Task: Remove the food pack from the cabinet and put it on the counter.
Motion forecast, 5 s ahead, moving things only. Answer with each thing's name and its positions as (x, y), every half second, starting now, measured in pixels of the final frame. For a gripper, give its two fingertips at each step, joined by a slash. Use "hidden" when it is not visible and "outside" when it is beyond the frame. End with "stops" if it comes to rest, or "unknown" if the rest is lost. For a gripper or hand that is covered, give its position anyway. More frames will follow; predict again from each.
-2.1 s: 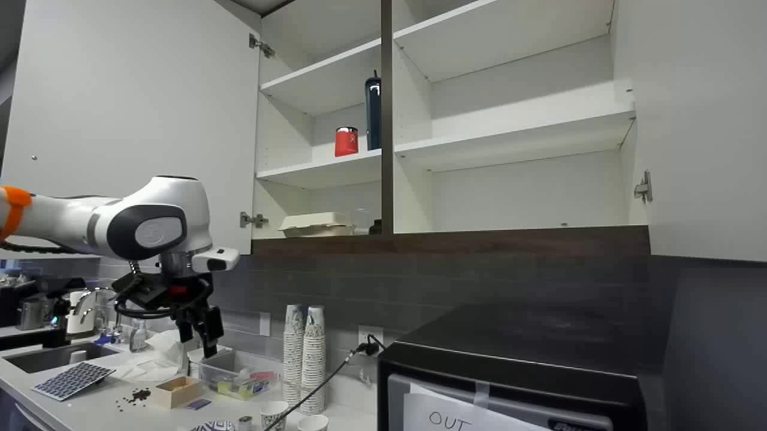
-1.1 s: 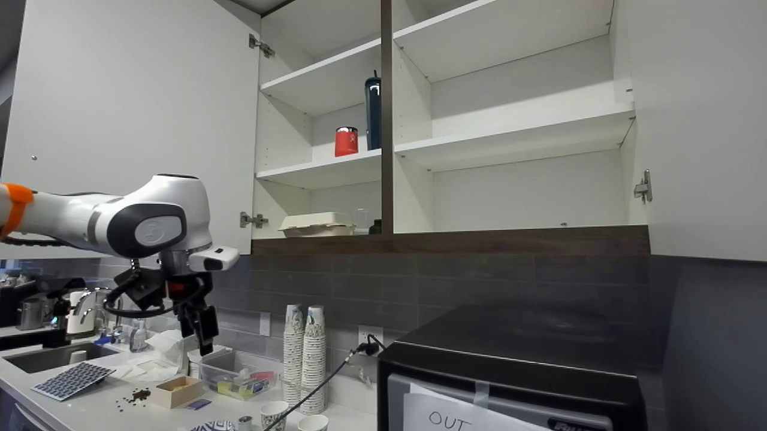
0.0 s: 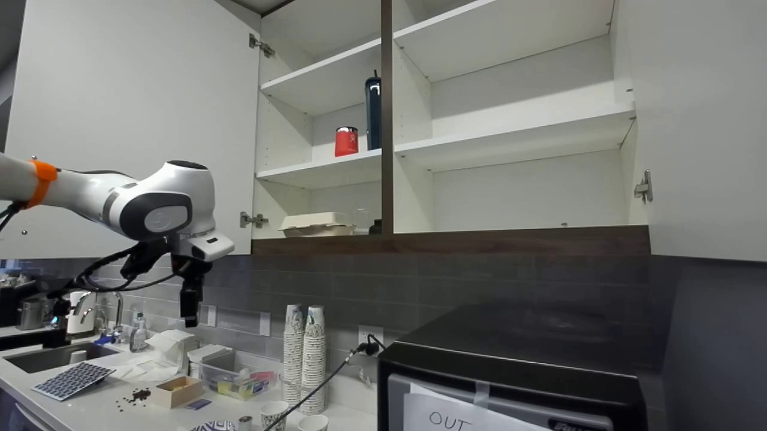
gripper: (194, 327)/(199, 304) (214, 300)/(223, 275) (259, 252)/(266, 227) (276, 238)/(279, 214) (286, 231)/(288, 207) (304, 224)/(299, 202) (316, 226)/(307, 206) (322, 229)/(312, 210) (327, 230)/(316, 212) (330, 228)/(323, 215) (329, 227)/(326, 218)

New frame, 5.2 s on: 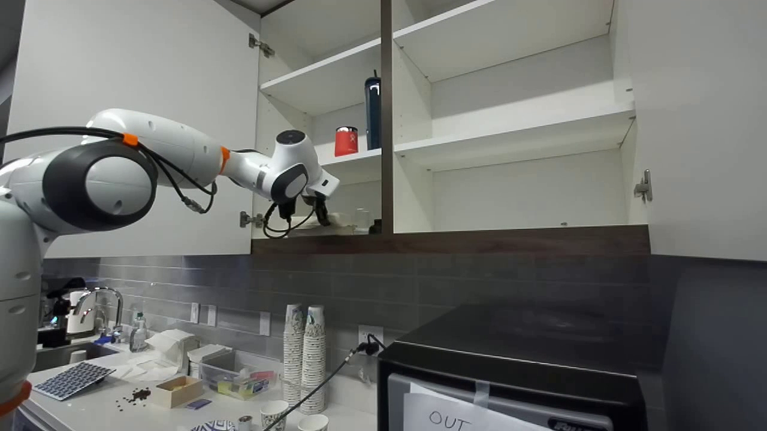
beige clamshell food pack: (316, 224) (311, 218) (306, 213) (298, 211) (278, 226) (256, 261) (243, 283) (235, 299) (224, 315) (201, 354) (207, 373)
gripper: (327, 226)/(325, 218) (323, 219)/(322, 213) (319, 210)/(319, 204) (309, 210)/(309, 204) (294, 221)/(292, 214) (276, 254)/(275, 246) (257, 300)/(256, 291) (257, 302)/(257, 293) (255, 307)/(255, 298) (236, 350)/(234, 340) (241, 359)/(240, 348)

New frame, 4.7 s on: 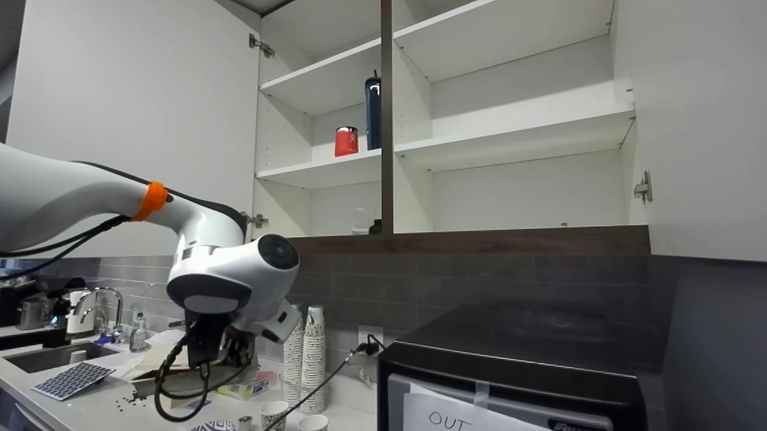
beige clamshell food pack: (192, 370) (214, 376) (231, 401) (238, 416) (243, 429) hidden hidden hidden hidden hidden hidden
gripper: (228, 362)/(227, 352) (251, 363)/(250, 352) (255, 392)/(254, 381) (255, 428)/(254, 417) outside/(257, 423) outside outside outside outside outside outside

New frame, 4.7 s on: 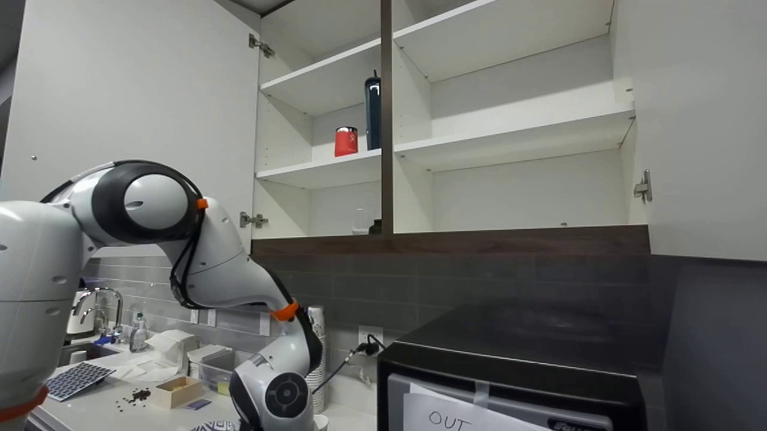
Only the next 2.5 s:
gripper: outside outside/(280, 430) (276, 422)/(261, 392) (276, 419)/(261, 389) (268, 419)/(246, 396) (272, 415)/(244, 402)

